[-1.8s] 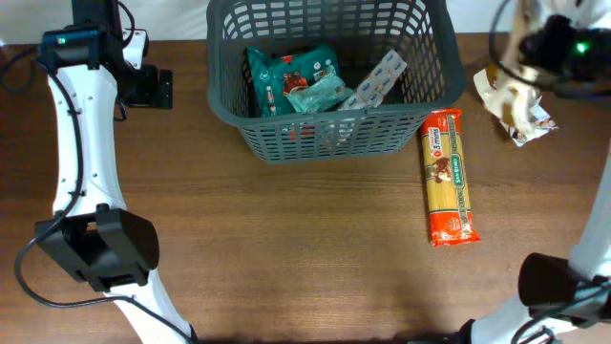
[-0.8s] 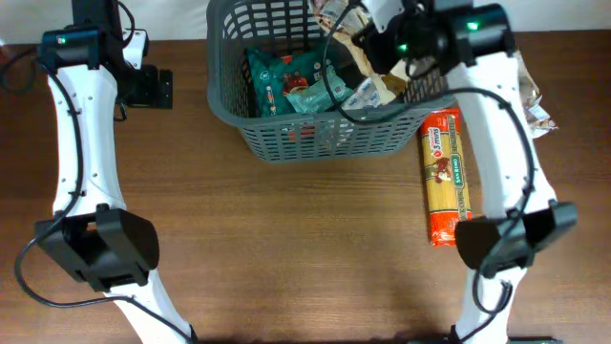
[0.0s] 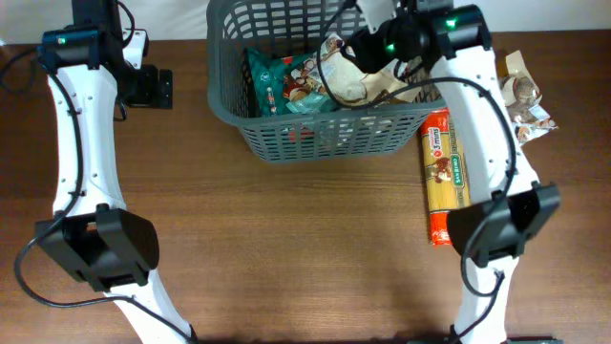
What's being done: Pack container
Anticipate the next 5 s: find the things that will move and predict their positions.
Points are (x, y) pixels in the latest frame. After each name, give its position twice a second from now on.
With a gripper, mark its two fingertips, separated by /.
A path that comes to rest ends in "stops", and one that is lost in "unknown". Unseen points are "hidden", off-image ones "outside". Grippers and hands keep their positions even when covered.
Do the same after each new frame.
crumpled beige and brown pouch: (514, 100) (514, 100) (514, 100) (514, 100) (514, 100) (519, 99) (537, 67) (555, 35) (470, 17) (393, 18) (374, 42)
robot's right gripper: (344, 48)/(362, 35) (479, 20)/(523, 13) (526, 67)/(561, 75) (519, 94)/(559, 98) (510, 104)/(547, 104) (499, 124)/(529, 123) (504, 130)/(516, 130) (528, 56)/(539, 59) outside (386, 31)/(395, 27) (369, 74)/(392, 67)

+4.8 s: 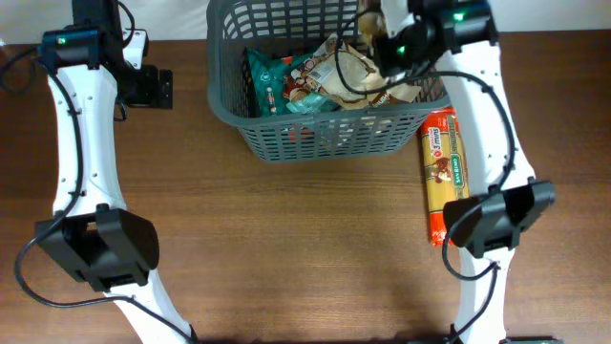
crumpled beige and brown pouch: (378, 34) (369, 54) (365, 62) stops
orange spaghetti packet: (448, 177) (448, 177) (448, 177) (448, 177) (448, 177) (448, 177) (448, 177) (449, 176) (451, 173) (453, 170) (469, 154)
robot's right gripper: (376, 62)/(387, 59) (368, 61)/(392, 54) (467, 36)/(501, 28) (505, 108)/(547, 102) (457, 180)/(503, 178) (441, 188)/(483, 190) (433, 200)/(473, 200) (430, 211)/(469, 211) (432, 210)/(465, 212) (441, 209)/(454, 210) (458, 205)/(465, 209)

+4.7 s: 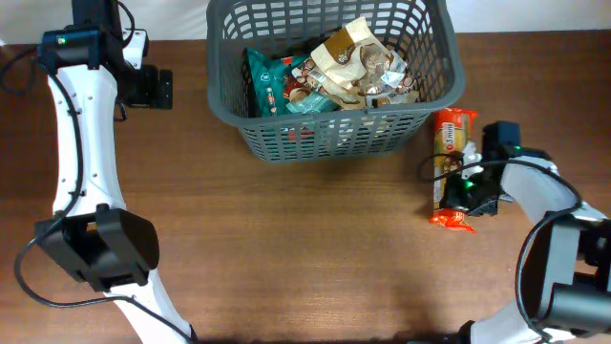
orange spaghetti packet: (453, 169) (479, 144) (521, 54) (390, 50) (371, 75) stops
robot's right gripper: (445, 205)/(452, 207) (470, 185)/(478, 190) (512, 86)/(523, 89) (419, 82)/(428, 76) (384, 42)/(402, 20) (375, 48)/(397, 32) (446, 90)/(492, 77) (503, 115)/(562, 123) (499, 114)/(564, 124) (499, 114)/(564, 124) (509, 108)/(578, 117)

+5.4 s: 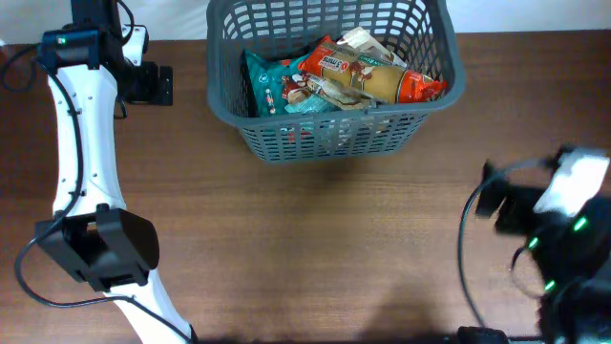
robot's left gripper: (117, 93)/(168, 93) (117, 93)/(168, 93) (117, 93)/(168, 93) (117, 93)/(168, 93) (117, 93)/(168, 93) (83, 74)/(145, 74) (40, 74)/(118, 73) outside/(88, 41) (55, 152)/(137, 144) (122, 193)/(185, 190) (144, 207)/(199, 205)
robot's right gripper: (485, 170)/(547, 177) (446, 222)/(496, 225) (429, 229)/(477, 228) stops

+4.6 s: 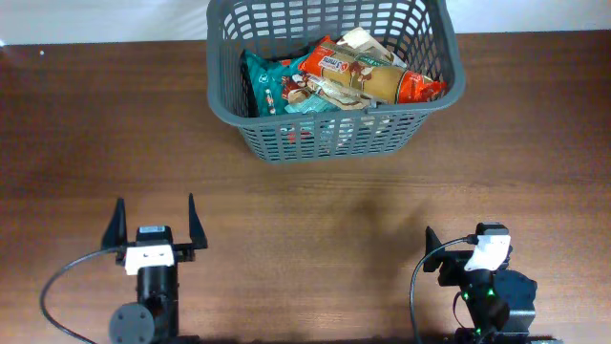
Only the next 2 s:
robot's left gripper: (127, 197)/(188, 194) (149, 211)/(202, 209) stops

